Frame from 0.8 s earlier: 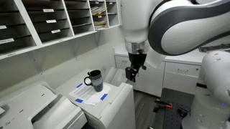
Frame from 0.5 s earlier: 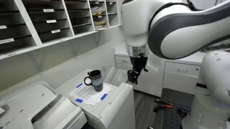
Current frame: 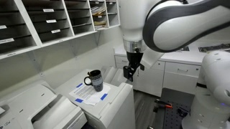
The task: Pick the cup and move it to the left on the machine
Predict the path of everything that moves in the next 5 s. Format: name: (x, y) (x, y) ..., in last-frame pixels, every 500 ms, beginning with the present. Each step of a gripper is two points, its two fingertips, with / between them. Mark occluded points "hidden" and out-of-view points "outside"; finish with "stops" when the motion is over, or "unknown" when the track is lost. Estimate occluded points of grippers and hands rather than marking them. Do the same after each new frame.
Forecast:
black patterned mug: (95, 81) (95, 81) (95, 81) (95, 81) (95, 81) (95, 82) (95, 82) (88, 84) (84, 93) stops
gripper: (141, 70)/(131, 80) (126, 68)/(114, 73) (113, 66)/(101, 69) (108, 70)/(97, 73) (106, 76)/(96, 79) (103, 77)/(100, 78) (102, 78)/(101, 79) (96, 80)/(95, 80) (92, 88)/(90, 88) (92, 90)/(91, 91) (94, 88)/(88, 91)

